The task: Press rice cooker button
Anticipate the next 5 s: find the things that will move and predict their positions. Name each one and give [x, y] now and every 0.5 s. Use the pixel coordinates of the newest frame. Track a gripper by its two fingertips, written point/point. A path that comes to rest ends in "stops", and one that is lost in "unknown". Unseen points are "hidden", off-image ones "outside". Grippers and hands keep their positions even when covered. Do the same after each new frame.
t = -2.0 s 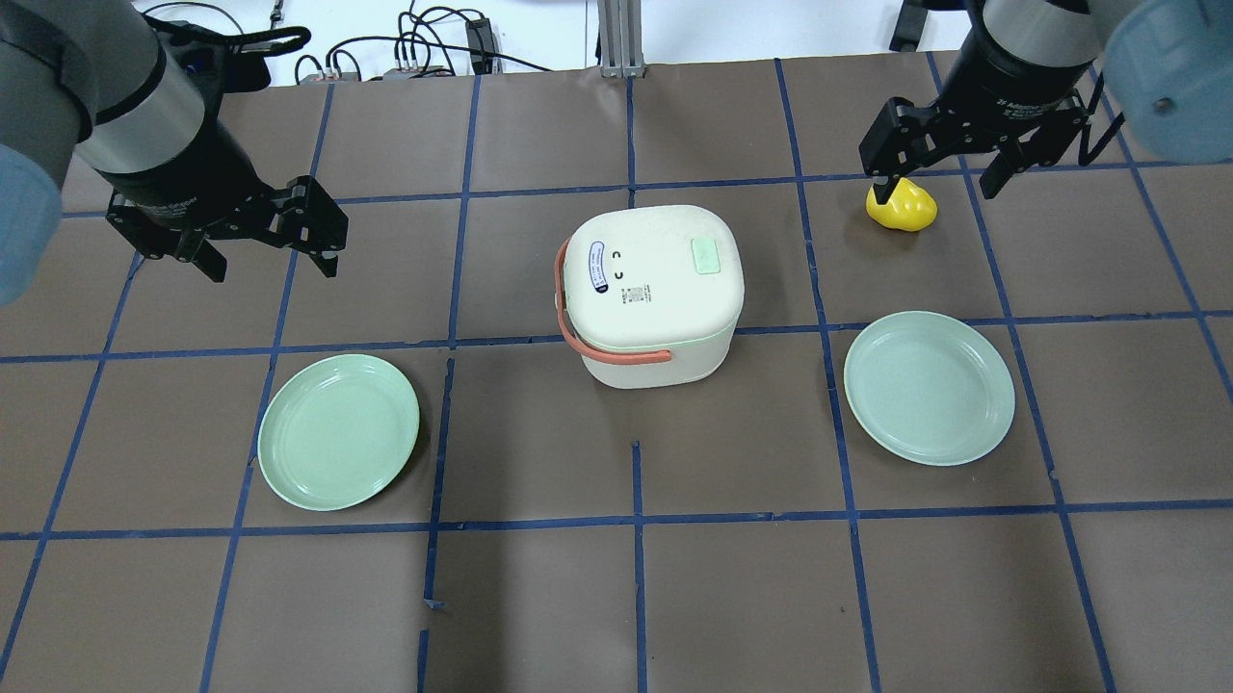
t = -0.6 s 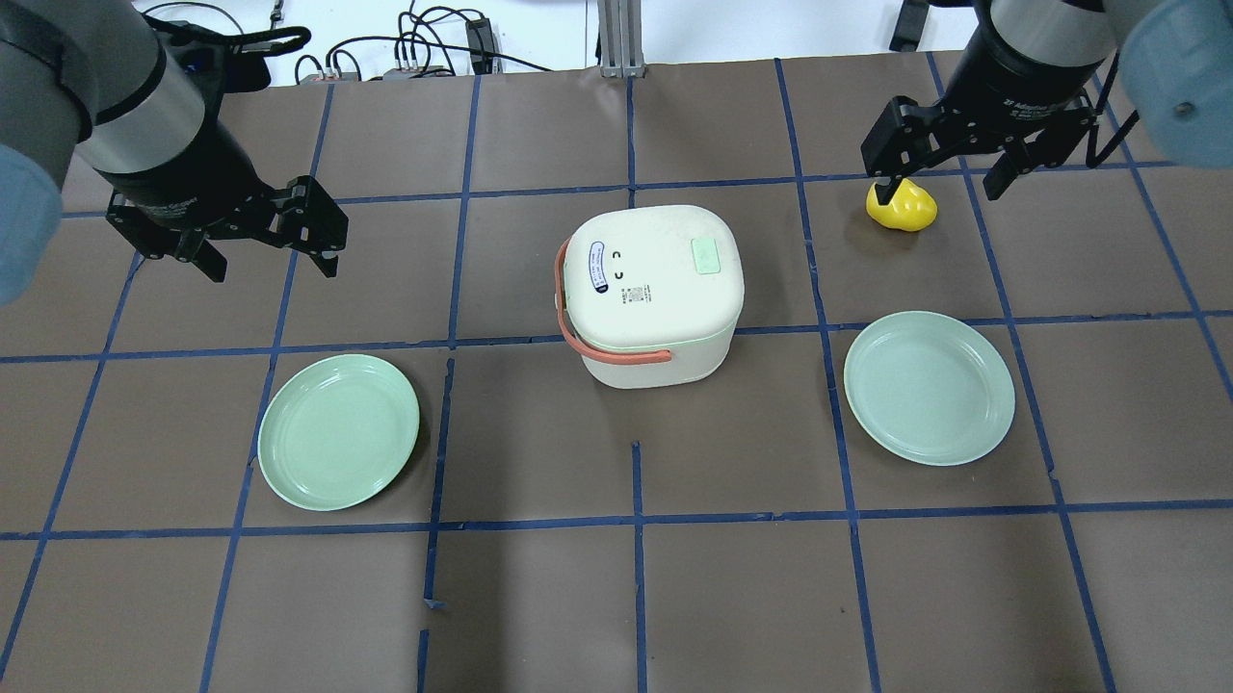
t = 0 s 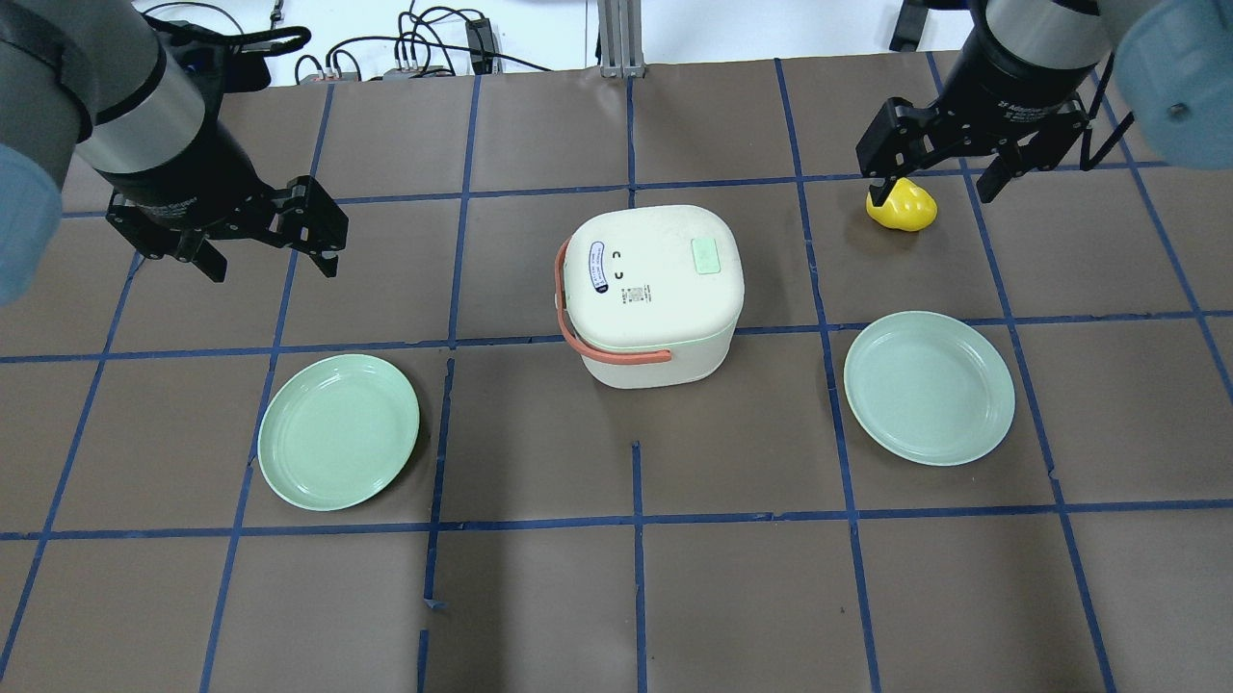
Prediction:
robot's right gripper: [879, 196]/[978, 194] [879, 200]/[979, 197] [878, 201]/[977, 198] [881, 184]/[976, 181] [892, 188]/[950, 191] [890, 199]/[894, 199] [817, 216]/[819, 216] [755, 227]/[757, 226] [711, 238]/[713, 237] [703, 247]/[705, 247] [703, 248]/[705, 247]

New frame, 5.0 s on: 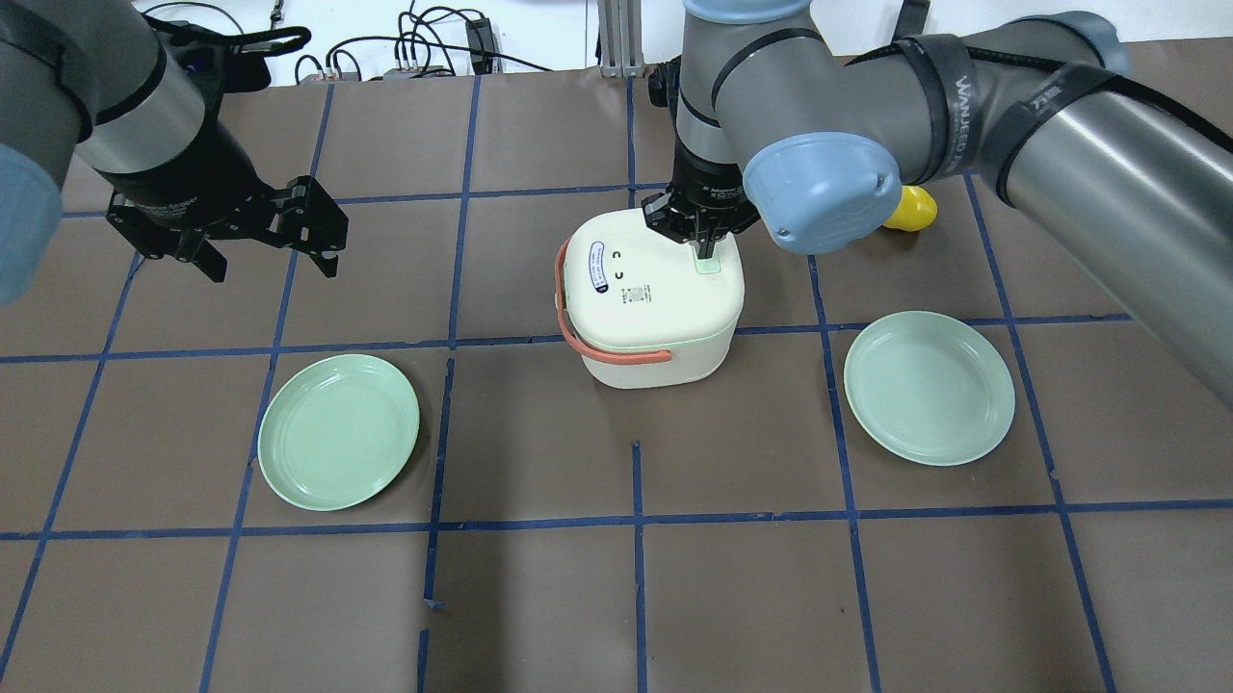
white rice cooker lid: [653, 275] [653, 275] [653, 275] [652, 271] [651, 266] [625, 239] [568, 231] stops
robot's right gripper: [703, 248]/[705, 248] [703, 251]/[704, 251] [706, 254]/[707, 254] [704, 253]/[705, 253] [707, 237]/[711, 237] [701, 200]/[748, 193] [739, 157]/[840, 143] [815, 131]/[919, 121] [863, 146]/[965, 139] [867, 167]/[967, 161] [866, 165]/[966, 161]

